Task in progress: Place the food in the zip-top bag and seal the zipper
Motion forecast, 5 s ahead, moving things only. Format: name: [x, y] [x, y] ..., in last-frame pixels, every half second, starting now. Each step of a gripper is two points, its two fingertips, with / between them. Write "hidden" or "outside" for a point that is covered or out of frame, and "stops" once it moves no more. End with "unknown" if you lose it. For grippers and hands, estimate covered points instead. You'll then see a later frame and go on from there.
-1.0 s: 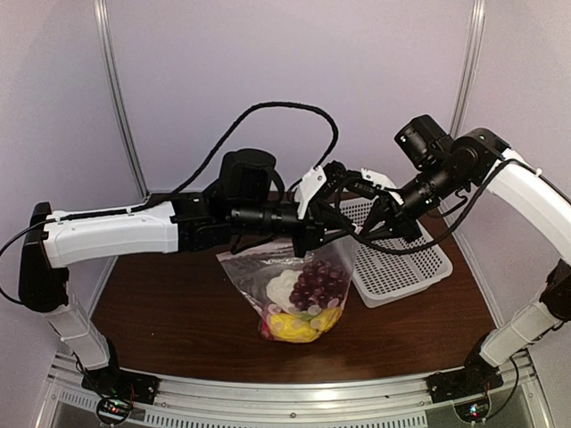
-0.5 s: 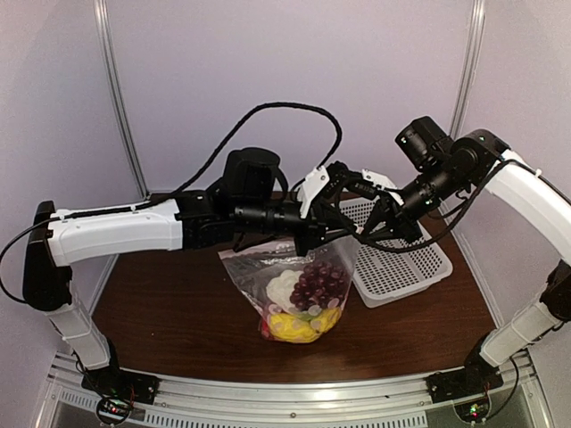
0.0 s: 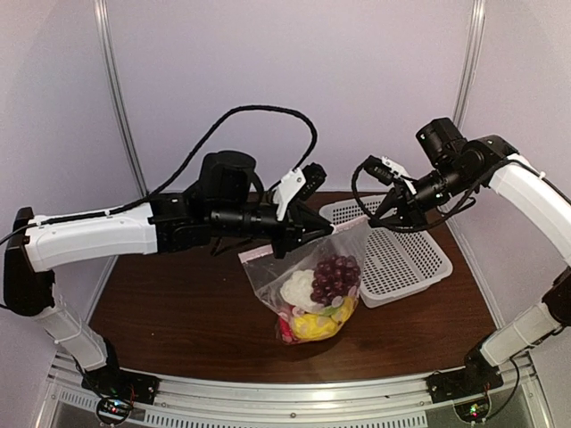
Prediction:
clear zip-top bag of toy food: [311, 279] [320, 277] [321, 277] [323, 277] stops
robot's left gripper: [330, 228]/[331, 230] [281, 242]/[282, 244] [260, 251]/[261, 252] [257, 267]/[264, 280] [270, 262]/[273, 268] [274, 264]/[274, 264] [274, 256]/[274, 256] [275, 257]/[275, 257] [275, 257]/[275, 257] [275, 251]/[276, 253] [275, 249]/[275, 249]
robot's right gripper: [372, 224]/[372, 224] [379, 220]/[379, 220] [379, 219]/[379, 219] [381, 218]/[381, 218] [380, 217]/[380, 217] [379, 226]/[380, 215] [311, 242]/[307, 219] [280, 245]/[278, 231] [274, 246]/[273, 241] stops

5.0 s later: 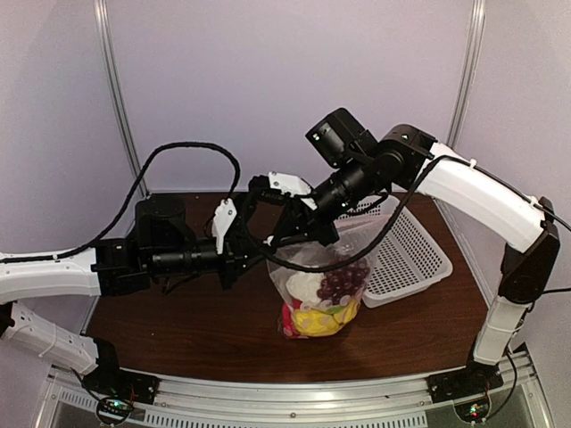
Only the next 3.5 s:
clear zip-top bag of toy food: [324, 273] [318, 276] [315, 276] [314, 276] [314, 276] [313, 273] [297, 246] [291, 245]
robot's left gripper: [274, 248]/[274, 248] [265, 242]/[265, 242] [263, 239]/[263, 239] [263, 239]/[263, 239] [262, 238]/[262, 238] [263, 237]/[263, 237] [245, 190]/[245, 190] [227, 229]/[236, 239]
robot's right gripper: [275, 243]/[275, 241] [309, 237]/[308, 235] [361, 229]/[361, 228] [377, 230]/[377, 229] [382, 231]/[382, 229] [386, 231]/[386, 229] [351, 186]/[351, 185] [348, 248]/[346, 232]

